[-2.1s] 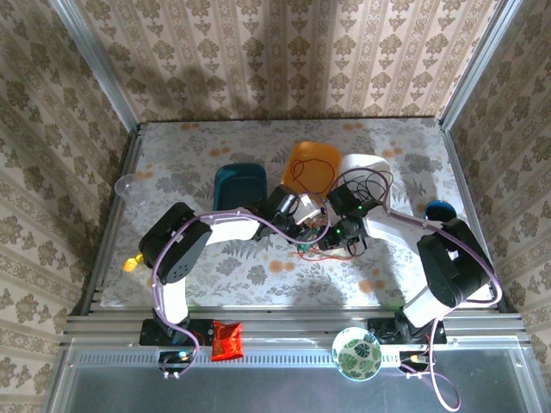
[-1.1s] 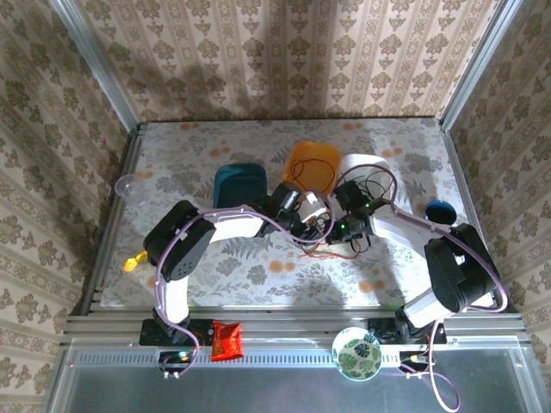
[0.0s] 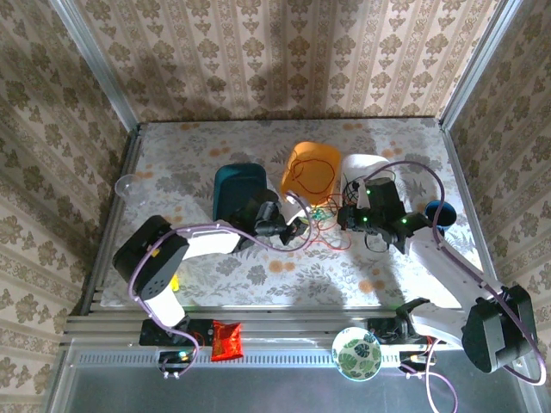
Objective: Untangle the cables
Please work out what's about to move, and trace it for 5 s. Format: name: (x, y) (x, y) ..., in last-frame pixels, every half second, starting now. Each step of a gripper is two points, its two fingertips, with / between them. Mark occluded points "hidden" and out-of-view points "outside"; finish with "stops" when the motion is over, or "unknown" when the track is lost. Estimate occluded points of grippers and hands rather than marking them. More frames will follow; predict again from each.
long red cable: (324, 221) (321, 224) (317, 227) (314, 230) (315, 229) (320, 221) (320, 212) (323, 206) (328, 200) (333, 193) (337, 189)
red-orange cable: (327, 232) (322, 237) (316, 242) (314, 243) (315, 243) (319, 239) (322, 231) (322, 227) (325, 223) (330, 219) (334, 217)
green cable: (316, 215) (308, 221) (300, 227) (300, 232) (300, 233) (304, 231) (307, 226) (311, 229) stops
robot's left gripper: (307, 222)/(308, 223) (297, 227)/(298, 228) (285, 233)/(286, 234) (283, 238)/(284, 239) (284, 238)/(284, 239) (287, 234)/(288, 235) (297, 221)/(298, 223) (276, 234)/(285, 244) (288, 212)/(298, 227) (306, 227)/(306, 227) (289, 233)/(290, 234)
robot's right gripper: (341, 215)/(342, 215) (340, 223)/(341, 223) (343, 229)/(354, 230) (331, 236)/(344, 235) (329, 239)/(334, 239) (343, 210)/(344, 209) (353, 190)/(353, 190) (351, 175)/(352, 175) (349, 167)/(350, 167) (349, 166)/(350, 166) (398, 155)/(399, 155)

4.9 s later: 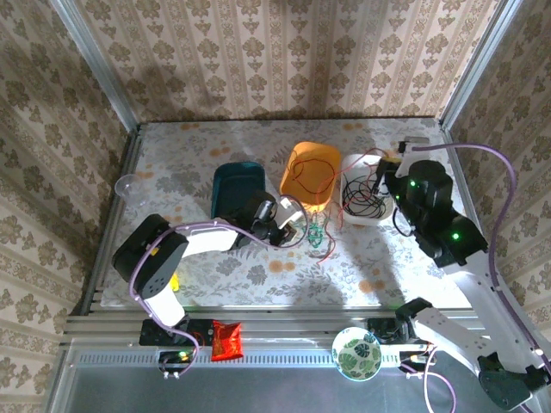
long red cable: (337, 188) (333, 194) (328, 200) (324, 205) (322, 205) (319, 206) (311, 205) (307, 203) (304, 200) (300, 197) (297, 193)
red-orange cable: (334, 216) (333, 220) (332, 223) (330, 227) (329, 228) (325, 229) (322, 230) (320, 230) (318, 231) (314, 234) (311, 236)
green cable: (313, 231) (307, 234) (300, 236) (295, 238) stops
robot's left gripper: (295, 231)/(295, 231) (275, 230)/(284, 241) (289, 175)/(301, 194) (318, 178)/(324, 199) (324, 189)/(328, 204) (327, 189)/(328, 190) (311, 173)/(312, 174) (309, 171)/(310, 172) (310, 177)/(311, 178) (305, 172)/(305, 173) (302, 167)/(302, 167)
robot's right gripper: (384, 159)/(385, 159) (391, 155)/(392, 155) (345, 177)/(345, 177) (332, 184)/(333, 183) (330, 184)/(330, 184) (321, 183)/(323, 183) (335, 195)/(349, 197) (314, 218)/(328, 218) (312, 211)/(326, 208) (313, 207)/(326, 200) (319, 206)/(332, 202)

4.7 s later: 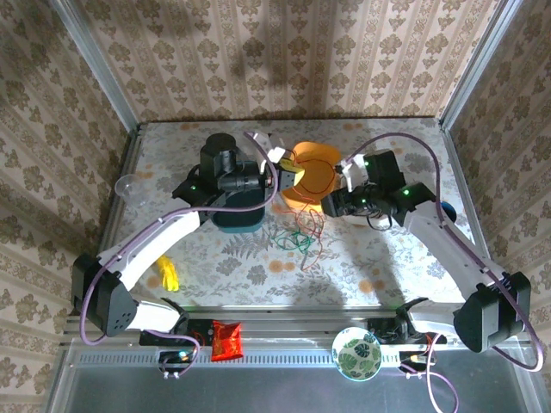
long red cable: (299, 196) (297, 191) (294, 187) (284, 181) (276, 167) (275, 151) (263, 144) (254, 138) (275, 156) (293, 174) (299, 184)
red-orange cable: (312, 236) (311, 236) (311, 235) (315, 229) (334, 198) (353, 168) (354, 168) (354, 169) (336, 175) (321, 182) (318, 186)
robot's left gripper: (303, 171)/(303, 172) (301, 161)/(302, 162) (301, 159)/(302, 160) (259, 134)/(260, 134) (231, 125)/(233, 125) (243, 137)/(244, 138) (282, 133)/(283, 134) (227, 113)/(229, 114) (268, 130)/(269, 131) (287, 158)/(288, 158) (296, 188)/(299, 196)
robot's right gripper: (322, 204)/(336, 197) (313, 218)/(325, 216) (304, 223)/(315, 222) (316, 224)/(317, 224) (360, 183)/(361, 183) (364, 153)/(365, 153) (354, 173)/(355, 173) (376, 171)/(377, 171) (347, 175)/(348, 175) (331, 171)/(332, 171) (327, 170)/(328, 170)

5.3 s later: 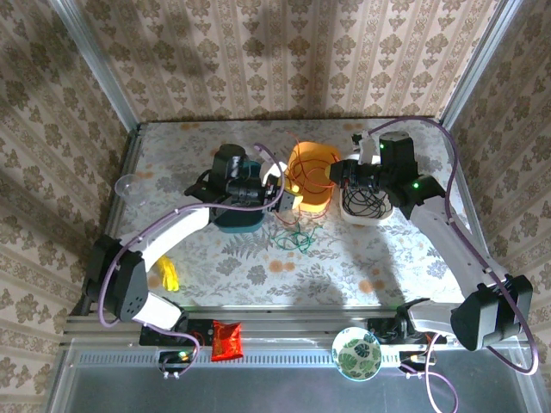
long red cable: (300, 187) (303, 184) (302, 177) (291, 171) (270, 162) (246, 154) (260, 157) (284, 163) (308, 169) (308, 171) (308, 174)
red-orange cable: (317, 187) (317, 187) (319, 191) (322, 207) (326, 230) (326, 235) stops
robot's left gripper: (298, 189)/(302, 198) (309, 194)/(309, 194) (300, 182)/(300, 183) (281, 173)/(281, 173) (263, 168)/(264, 168) (238, 157)/(239, 157) (234, 156)/(234, 157) (302, 157)/(302, 157) (318, 160)/(318, 159) (314, 165)/(314, 165) (312, 168)/(318, 163)
robot's right gripper: (327, 171)/(327, 171) (325, 168)/(326, 168) (331, 177)/(334, 178) (347, 173)/(349, 174) (362, 172)/(363, 173) (378, 169)/(379, 170) (330, 163)/(330, 163) (339, 176)/(340, 177) (354, 182)/(355, 182) (357, 184)/(358, 184) (357, 185)/(358, 185)

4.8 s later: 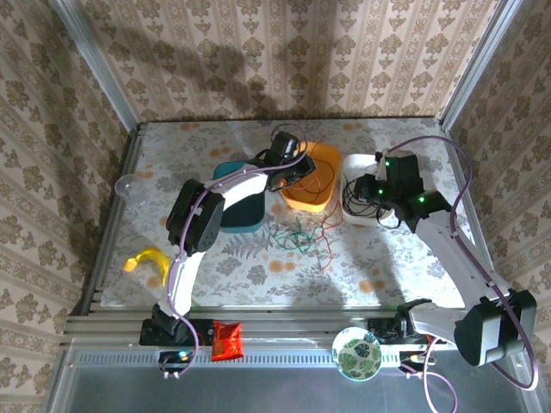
robot's left gripper: (311, 168)/(313, 167) (313, 165)/(328, 158) (274, 152)/(296, 150) (260, 167)/(282, 165) (260, 166)/(282, 164) (257, 168)/(279, 166) stops
robot's right gripper: (358, 185)/(358, 185) (356, 187)/(357, 187) (323, 235)/(332, 234) (318, 238)/(327, 238) (321, 237)/(326, 236) (324, 226)/(324, 226) (321, 228)/(328, 227) (323, 233)/(329, 232) (325, 231)/(334, 230) (323, 229)/(333, 228) (332, 230)/(333, 230)

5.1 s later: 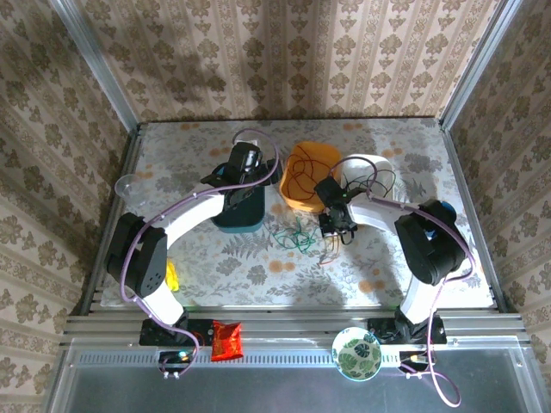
red-orange cable: (331, 239) (325, 216) (316, 184) (313, 174) stops
green cable: (295, 238) (295, 238) (295, 238) (295, 238) (295, 238) (295, 238) (303, 238) (307, 226) (312, 213) (321, 206) (330, 204)
robot's left gripper: (254, 170)/(276, 166) (254, 168)/(277, 165) (253, 173)/(276, 170) (253, 172)/(276, 170) (266, 184)/(287, 189) (257, 188)/(279, 191) (265, 194)/(285, 201) (289, 205)/(302, 219) (294, 215)/(302, 224) (295, 221)/(296, 221) (273, 225)/(273, 226)
robot's right gripper: (333, 231)/(334, 230) (330, 220)/(332, 220) (316, 171)/(318, 171) (310, 162)/(322, 167) (307, 193)/(320, 193) (296, 229)/(305, 226) (302, 225)/(303, 225) (306, 209)/(306, 209) (311, 194)/(311, 194) (334, 182)/(335, 183) (373, 183)/(373, 184)

